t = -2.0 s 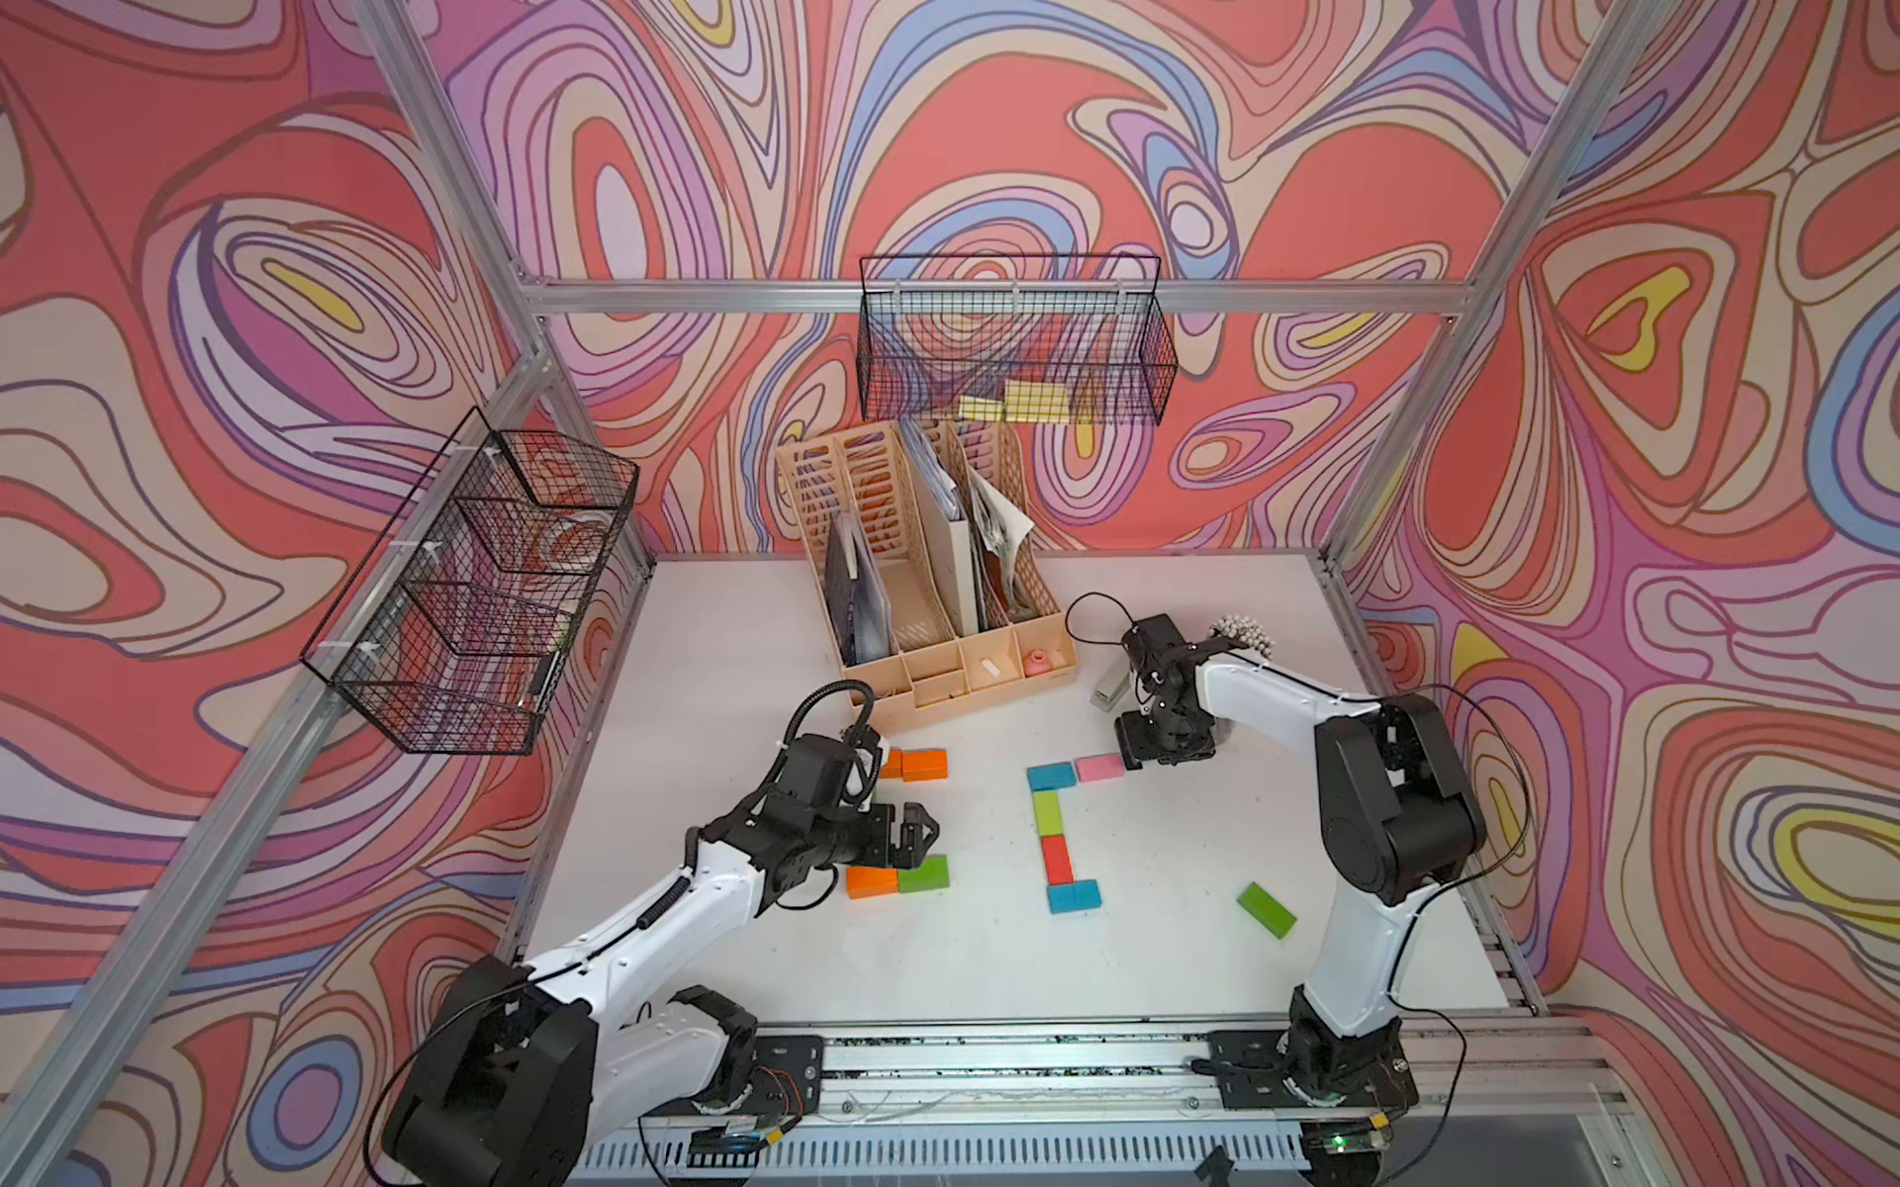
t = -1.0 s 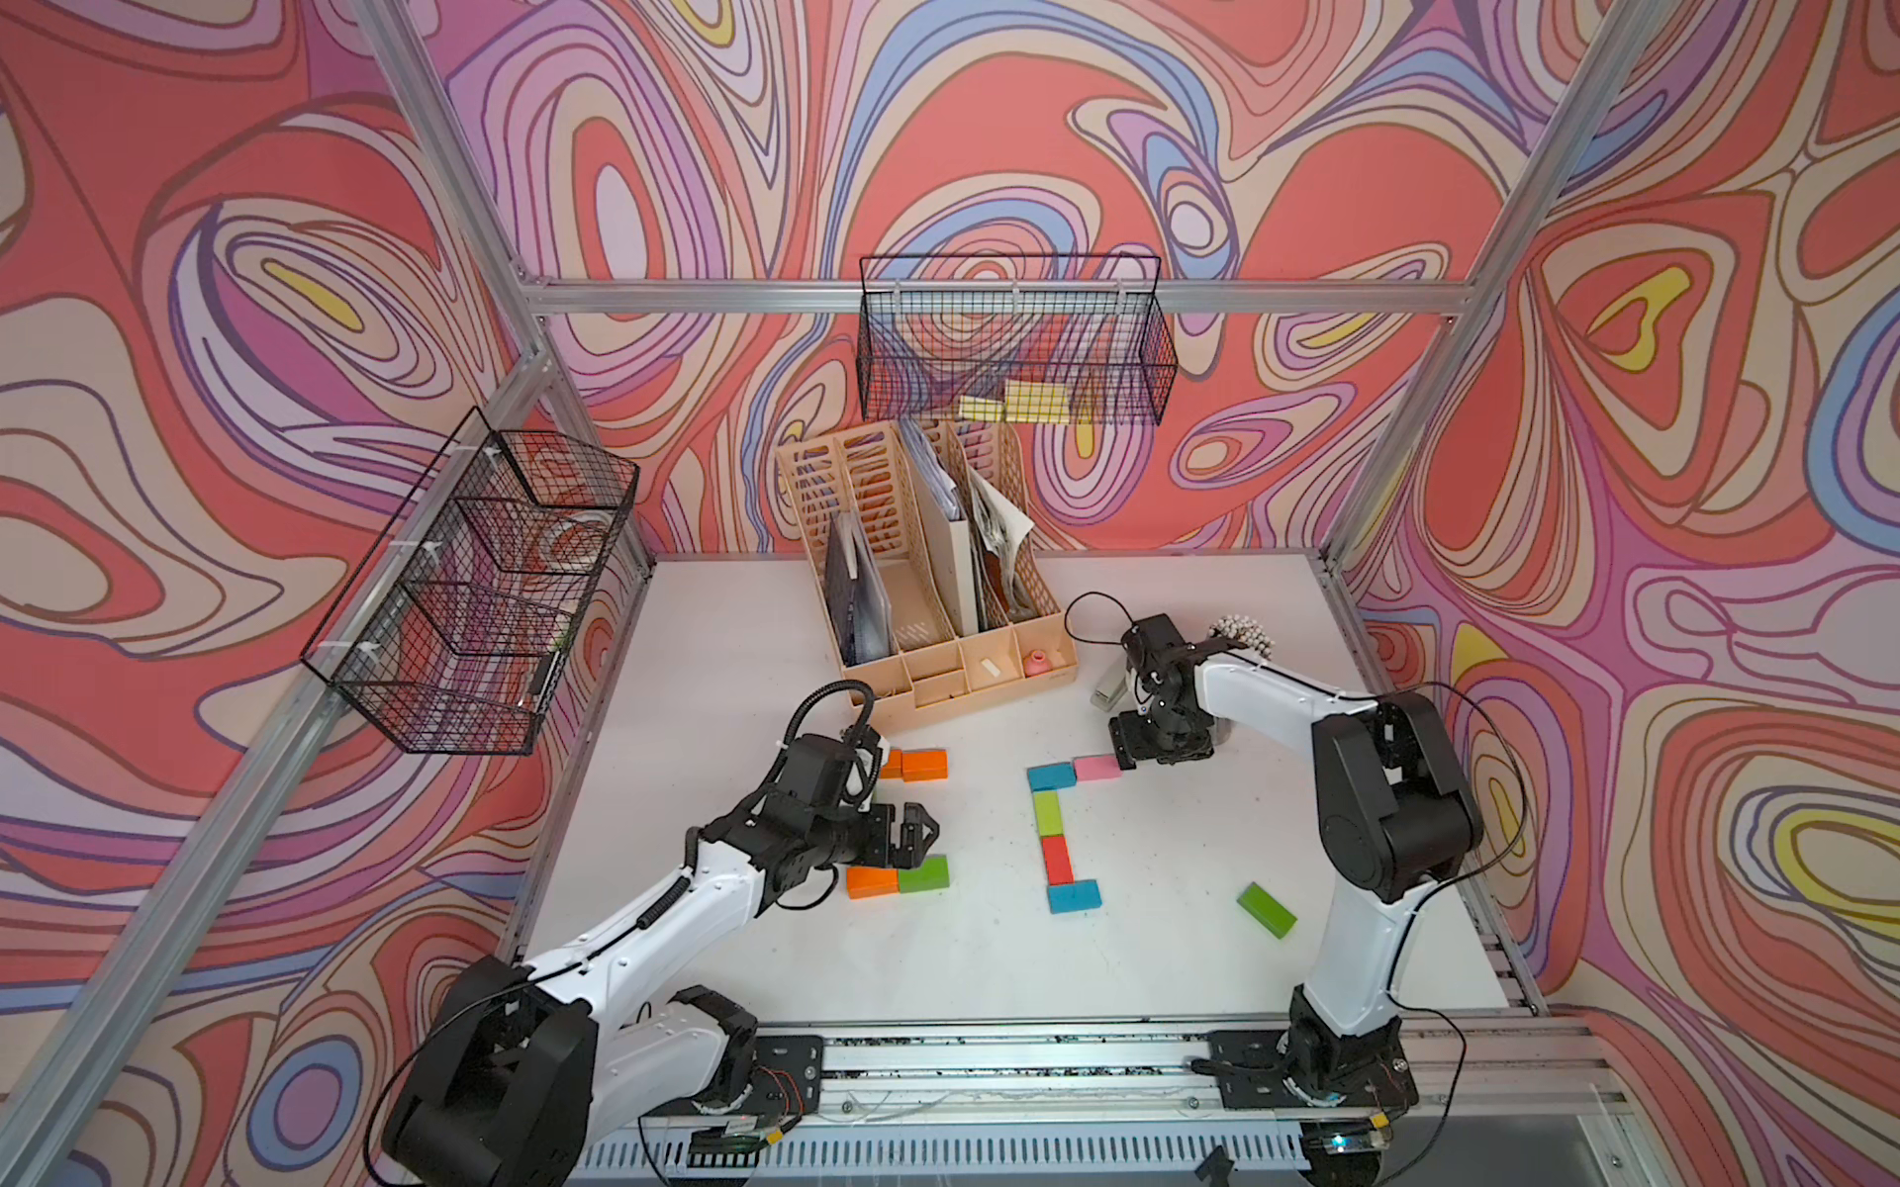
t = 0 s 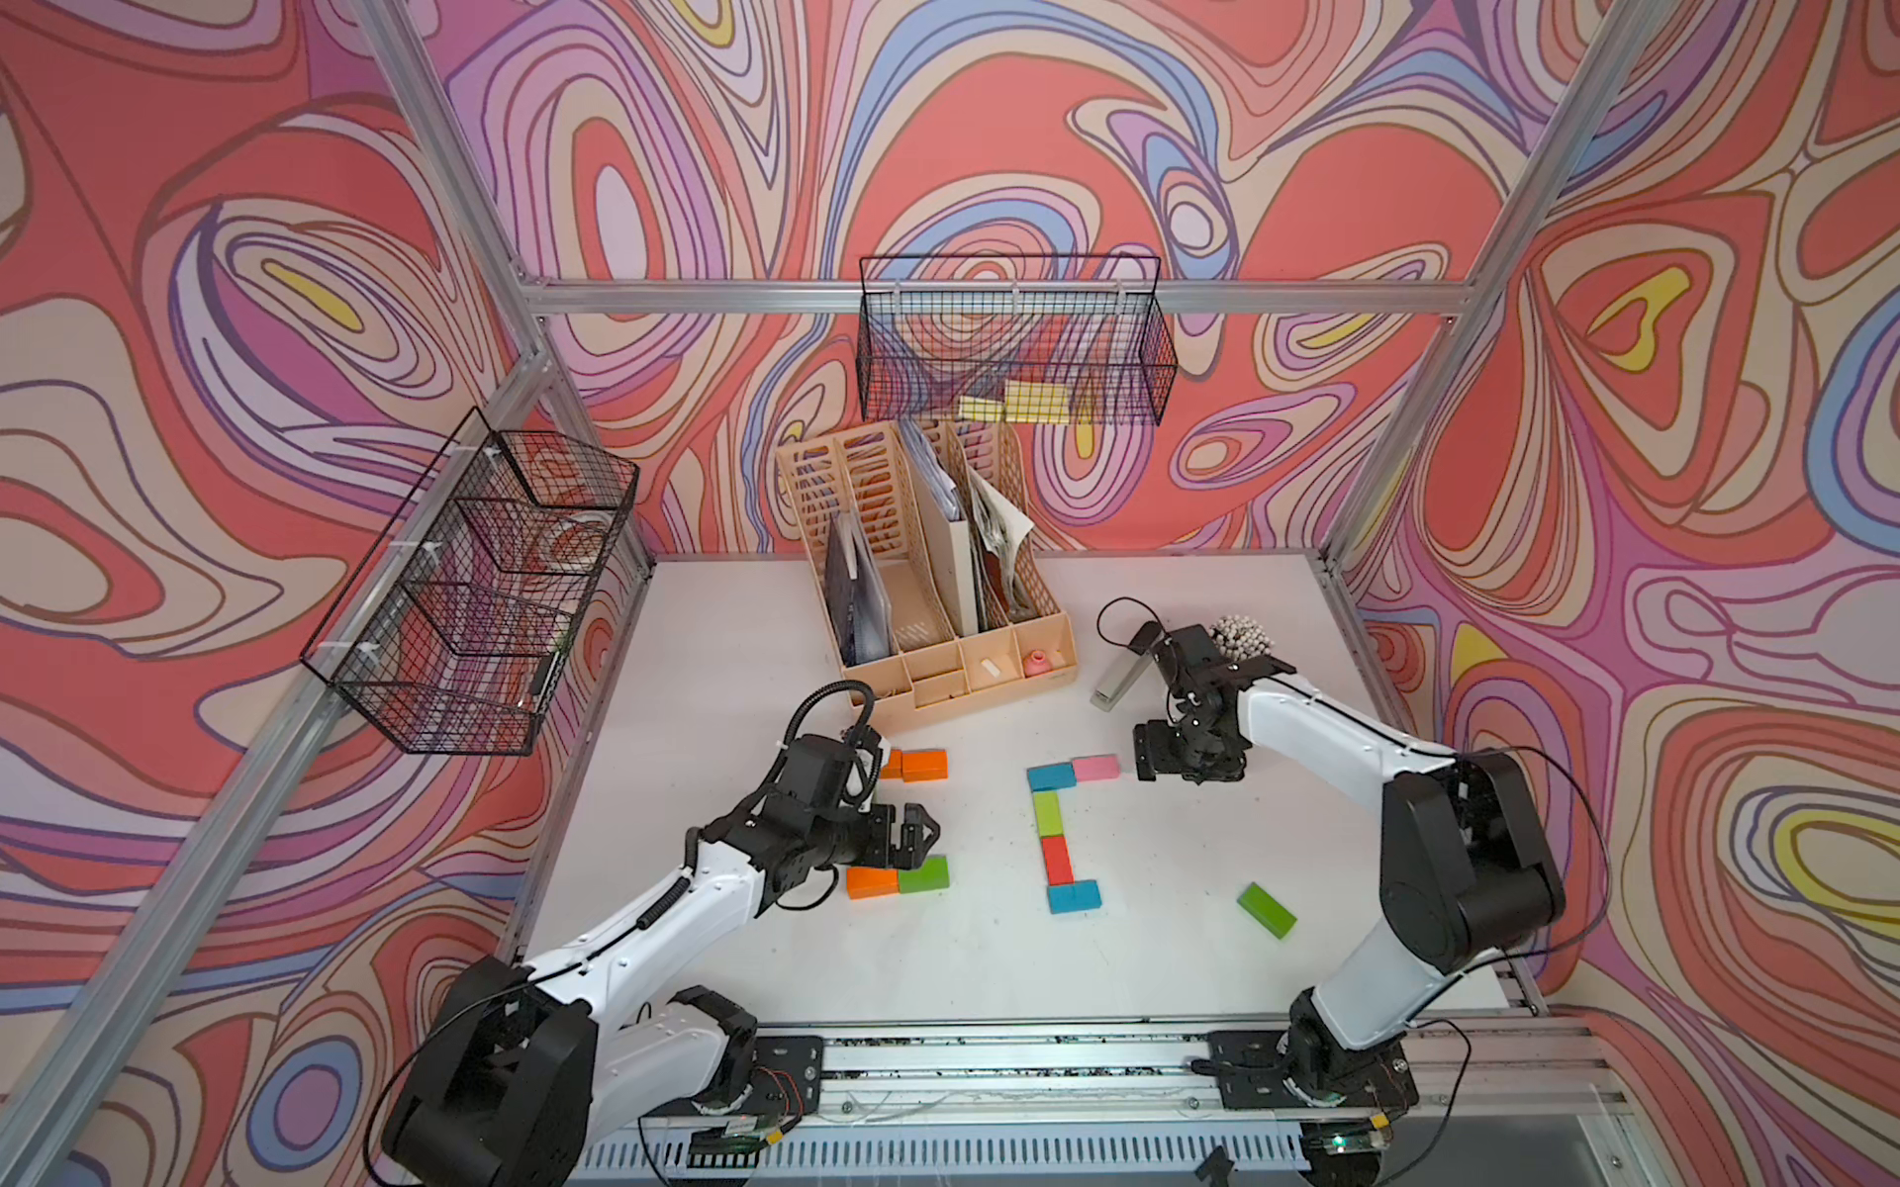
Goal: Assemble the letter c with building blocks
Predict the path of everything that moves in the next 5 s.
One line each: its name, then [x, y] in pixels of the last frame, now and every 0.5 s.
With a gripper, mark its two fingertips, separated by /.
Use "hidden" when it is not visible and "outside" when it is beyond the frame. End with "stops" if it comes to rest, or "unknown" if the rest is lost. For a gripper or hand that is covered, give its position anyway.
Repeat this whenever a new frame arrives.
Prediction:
green rectangular block: [1268, 908] [1268, 908] [1268, 908] [1268, 908] [1268, 908] [1268, 908] [1268, 908] [1267, 906] [1249, 892] [1198, 861] [1174, 865]
robot's right gripper: [1142, 772]/[1200, 773] [1159, 814]/[1233, 837] [1180, 840]/[1255, 874] [1206, 852]/[1278, 899] [1220, 868]/[1291, 920] [1230, 888]/[1290, 939] [1246, 894]/[1293, 936] [1253, 896]/[1293, 934] [1236, 874]/[1277, 909] [1175, 843]/[1221, 861] [1150, 847]/[1197, 850]

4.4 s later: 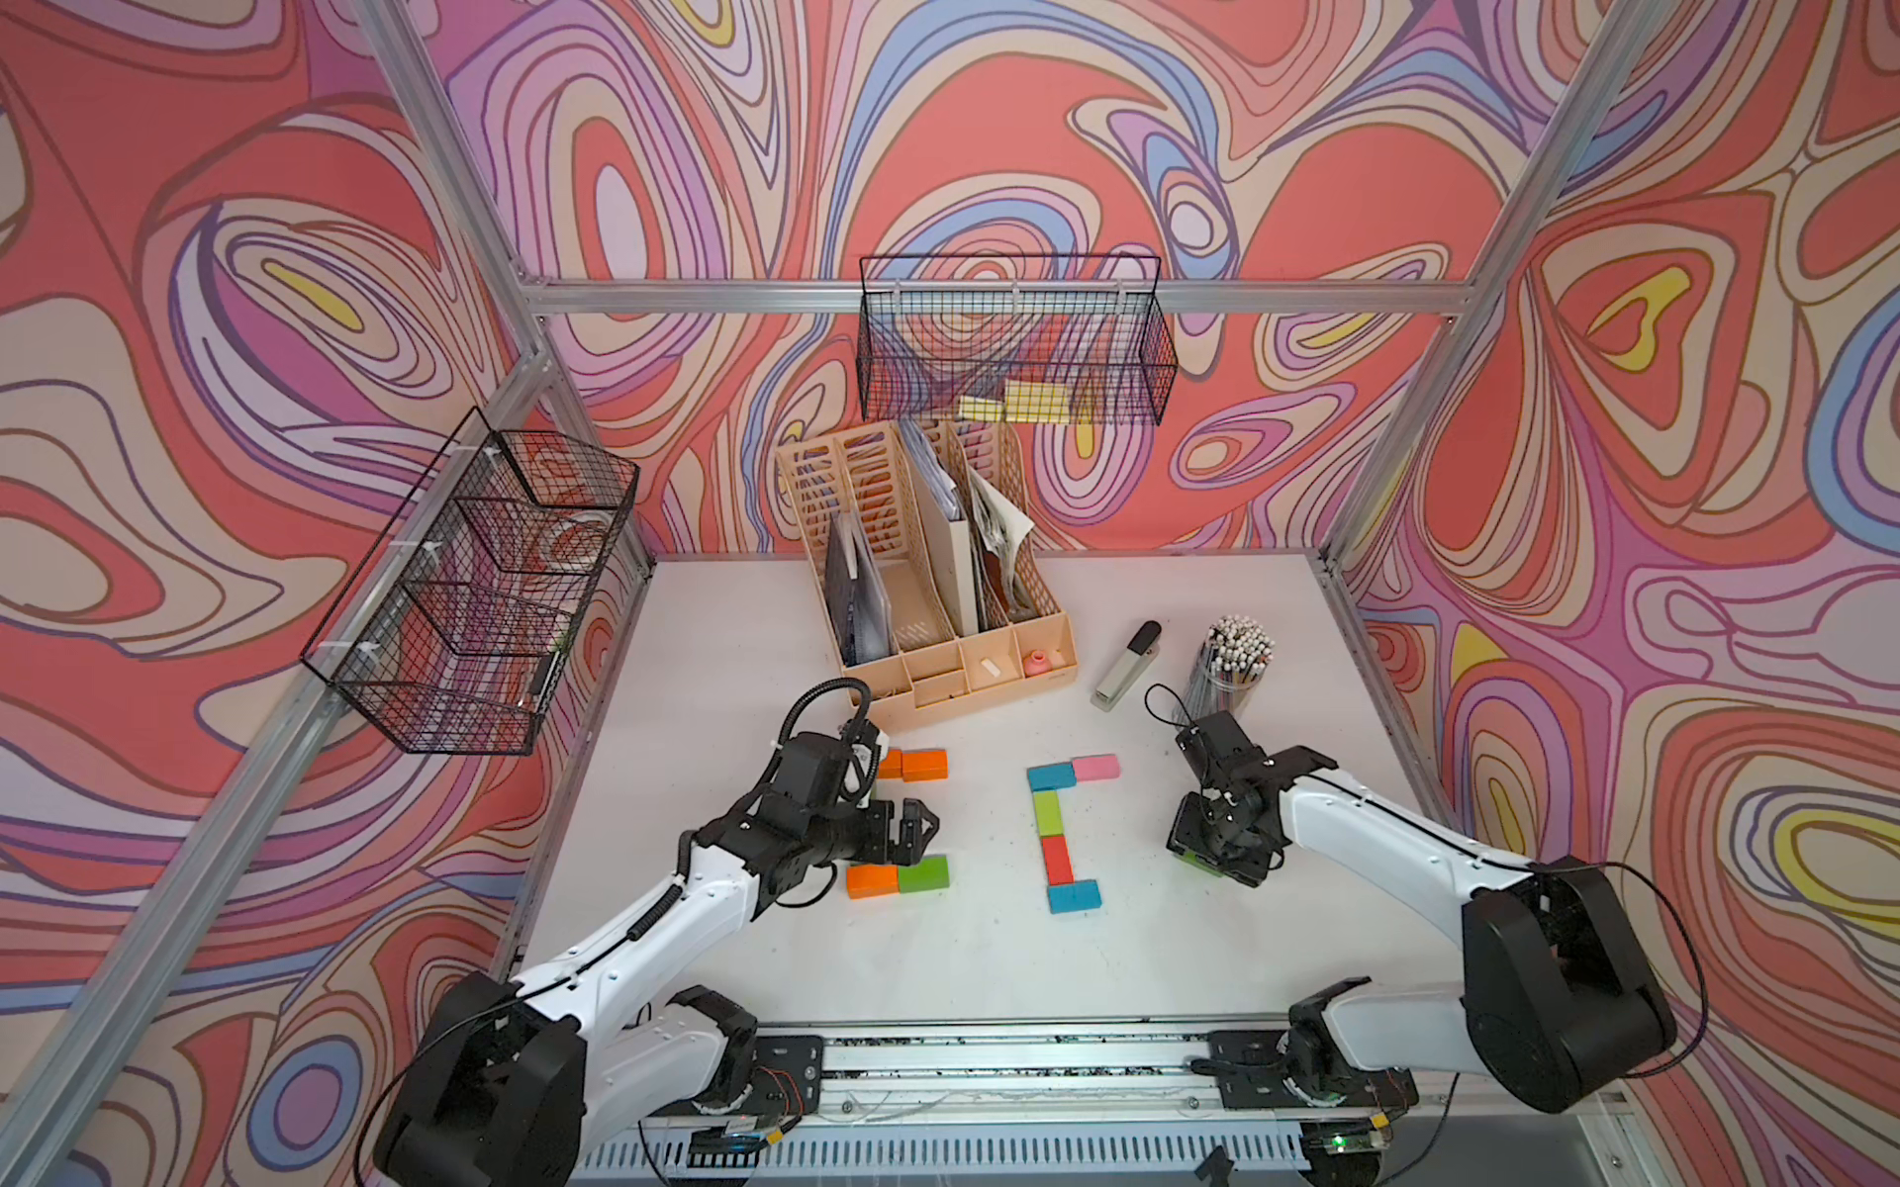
green rectangular block: [1202, 861] [1178, 864] [1154, 867] [1138, 873] stops
robot's right gripper: [1180, 847]/[1225, 868] [1154, 841]/[1201, 847] [1132, 866]/[1179, 860] [1114, 872]/[1159, 864] [1112, 885]/[1157, 878] [1104, 888]/[1160, 881] [1145, 859]/[1198, 863] [1170, 862]/[1229, 870] [1160, 864]/[1225, 869] stops

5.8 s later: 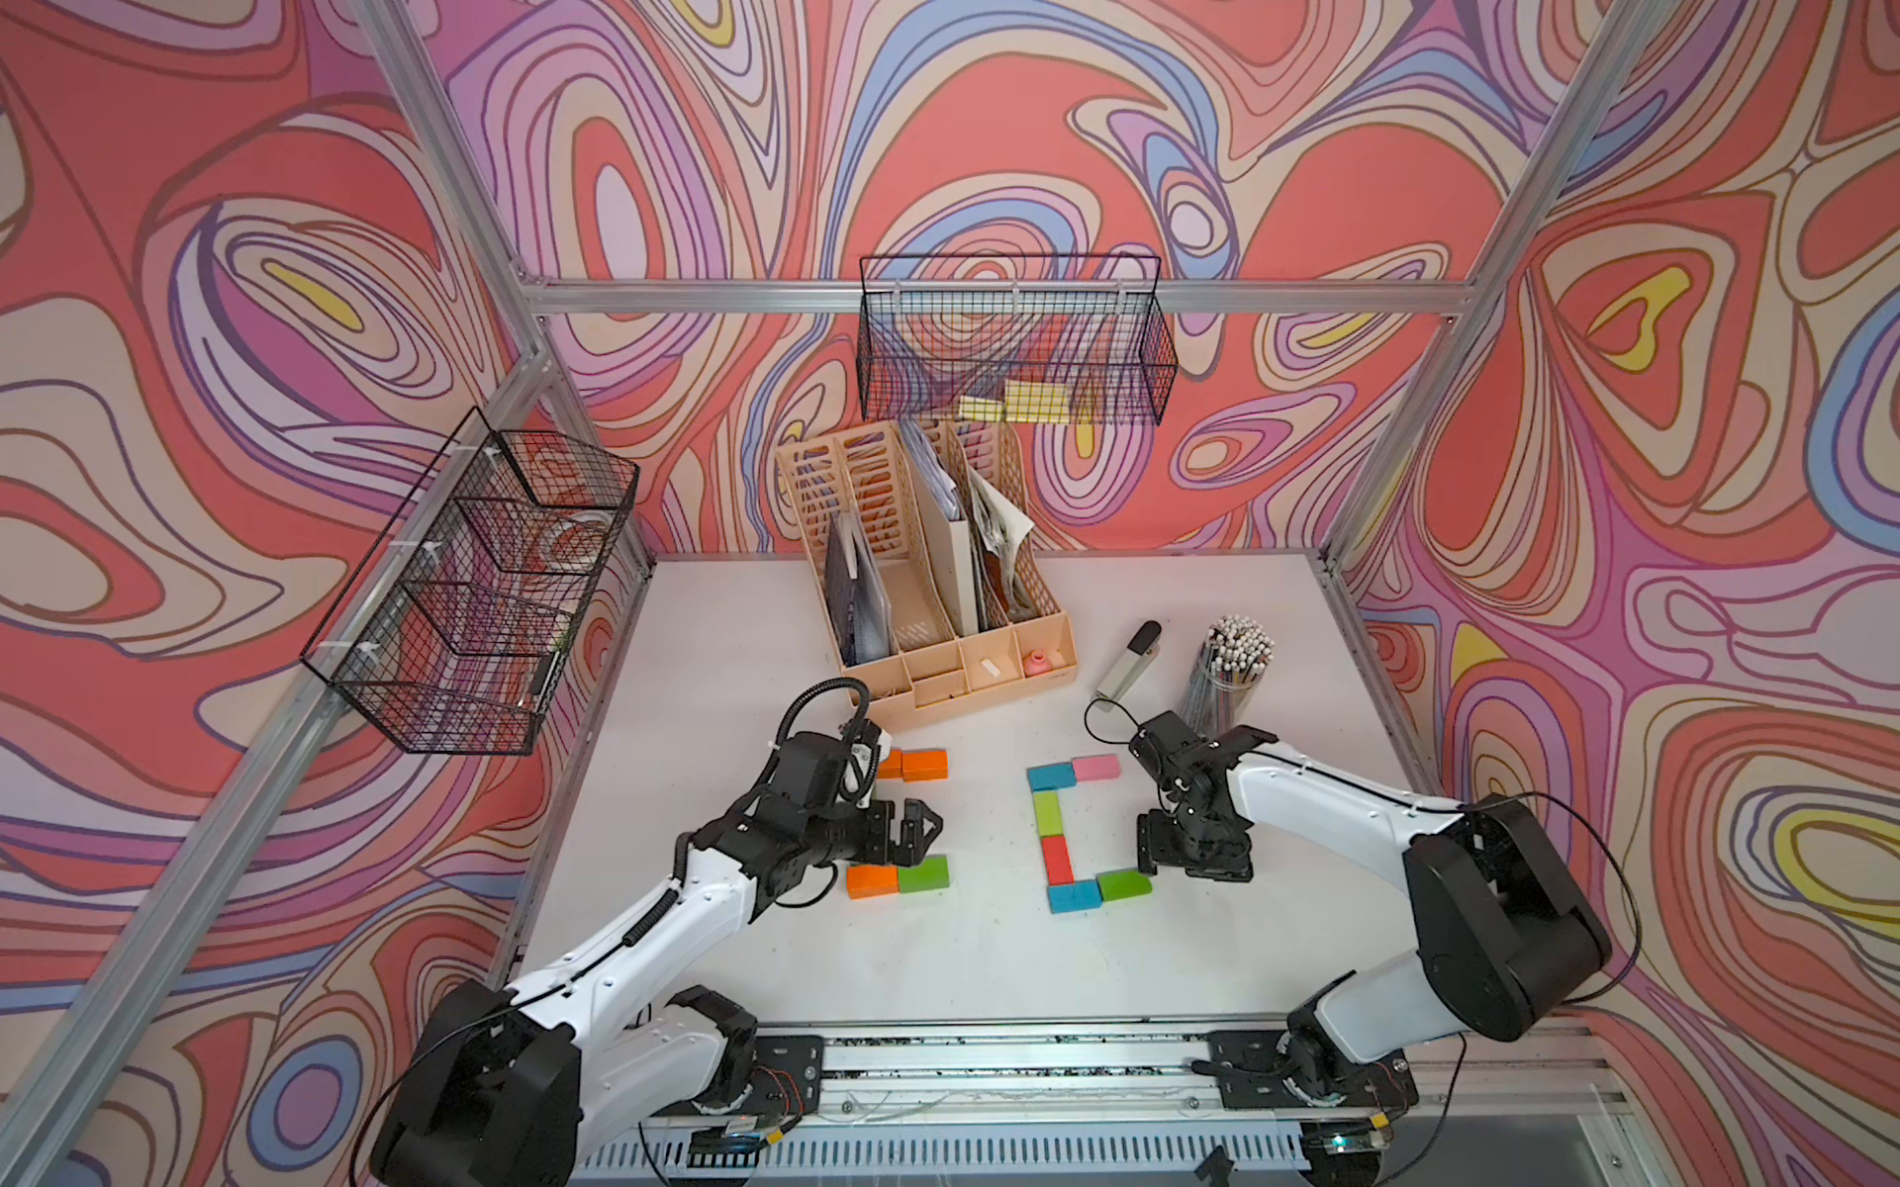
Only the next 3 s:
robot's left gripper: [879, 818]/[940, 825] [879, 817]/[941, 824] [879, 816]/[941, 823] [838, 759]/[908, 764] [721, 759]/[802, 752] [703, 745]/[778, 736] [722, 723]/[794, 716]
robot's right gripper: [1151, 871]/[1214, 877] [1149, 872]/[1213, 878] [1156, 865]/[1221, 871] [1188, 738]/[1259, 753] [1218, 691]/[1288, 703] [1200, 697]/[1266, 704] [1195, 682]/[1263, 687]

